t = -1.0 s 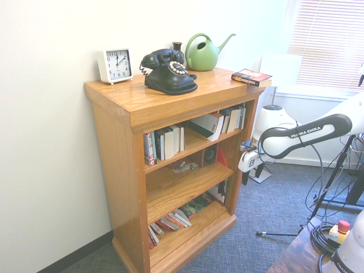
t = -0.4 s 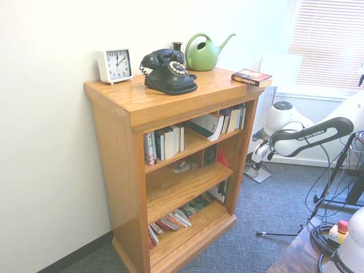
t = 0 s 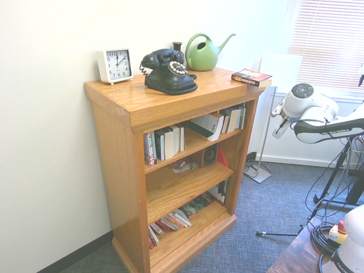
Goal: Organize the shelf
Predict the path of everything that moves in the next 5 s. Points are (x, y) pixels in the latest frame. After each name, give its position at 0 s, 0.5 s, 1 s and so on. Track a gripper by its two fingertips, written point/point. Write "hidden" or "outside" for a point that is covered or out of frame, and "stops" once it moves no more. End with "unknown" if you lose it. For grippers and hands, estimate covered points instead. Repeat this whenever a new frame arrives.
red and black paperback book: (251, 78) (251, 78) (251, 78) (251, 78) (251, 78) (251, 78) (251, 78) (252, 77) (258, 78) (267, 95) (252, 117)
robot gripper: (277, 138)/(281, 127) (279, 113)/(282, 101) (274, 100)/(278, 86) (268, 98)/(272, 83) (262, 94)/(266, 80) (258, 91)/(261, 77) (257, 88)/(260, 77) (258, 84)/(259, 78) (265, 85)/(267, 78) (273, 101)/(276, 96) (259, 121)/(263, 116)

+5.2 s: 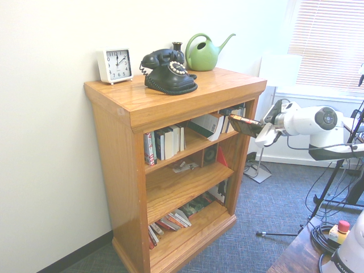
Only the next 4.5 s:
red and black paperback book: (246, 126) (228, 134) (212, 140) (206, 138) (200, 136) (195, 135) stops
robot gripper: (254, 129)/(257, 125) (235, 135)/(238, 131) (218, 140)/(222, 136) (212, 138)/(216, 135) (206, 136)/(210, 134) (200, 136)/(204, 133) (198, 137)/(204, 134) (197, 138)/(206, 132) (198, 143)/(208, 136) (200, 146)/(210, 138)

